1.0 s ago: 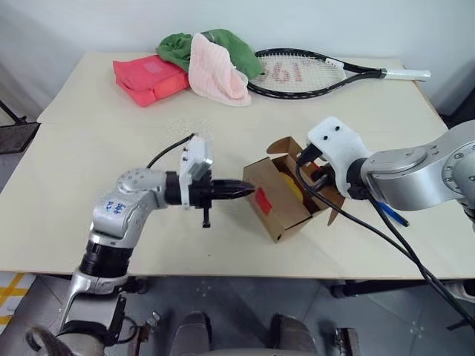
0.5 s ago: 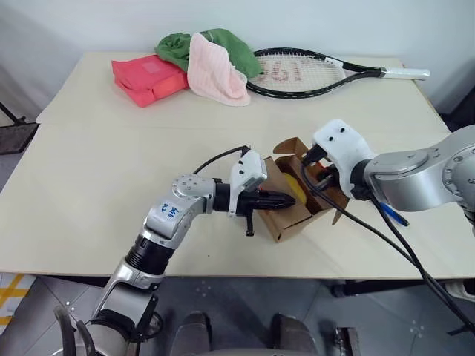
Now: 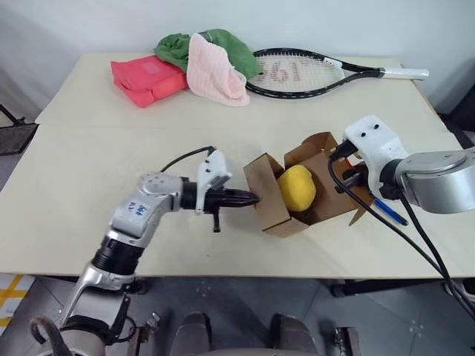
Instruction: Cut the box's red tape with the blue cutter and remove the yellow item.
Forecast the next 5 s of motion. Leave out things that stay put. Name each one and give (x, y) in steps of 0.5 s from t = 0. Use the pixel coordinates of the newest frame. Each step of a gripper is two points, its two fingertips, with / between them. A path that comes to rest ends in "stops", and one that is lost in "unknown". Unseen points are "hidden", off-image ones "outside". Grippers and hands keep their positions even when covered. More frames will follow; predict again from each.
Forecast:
brown cardboard box with red tape: (303, 186) (298, 188) (289, 197) (291, 193) (296, 191) (303, 189) (303, 189) (307, 184) (311, 181) (316, 179) (315, 177)
yellow plush toy: (296, 188) (279, 187) (254, 205) (254, 204) (254, 204) (257, 204) (257, 204) (263, 202) (269, 192) (283, 149) (246, 108)
blue cutter: (383, 207) (383, 207) (383, 207) (383, 207) (383, 207) (387, 209) (387, 209) (392, 212) (394, 214) (388, 211) (376, 208)
left gripper: (260, 197)/(259, 200) (243, 206)/(243, 208) (237, 218)/(236, 221) (217, 214)/(219, 222) (165, 212)/(172, 233) (170, 201)/(177, 233) (251, 187)/(258, 217) (258, 189)/(264, 215) (266, 183)/(272, 205) (278, 139)/(282, 153) (239, 100)/(242, 106)
right gripper: (338, 182)/(336, 190) (333, 182)/(331, 191) (321, 183)/(316, 199) (323, 175)/(319, 202) (342, 182)/(338, 226) (358, 178)/(354, 235) (350, 177)/(344, 234) (348, 187)/(341, 239) (347, 192)/(339, 240) (352, 181)/(340, 228) (342, 171)/(327, 222)

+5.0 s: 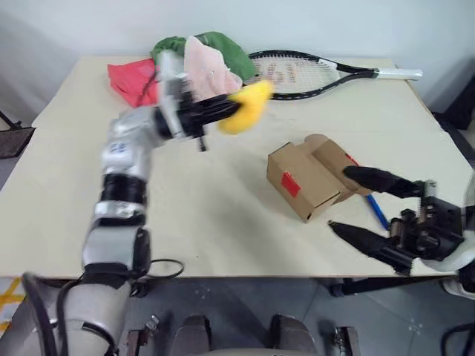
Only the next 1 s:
yellow plush toy: (246, 108) (132, 195) (133, 205)
left gripper: (239, 100)/(242, 106) (122, 188)/(134, 195) (76, 186)/(94, 202)
right gripper: (342, 171)/(327, 222) (288, 194)/(284, 243) (304, 183)/(298, 230)

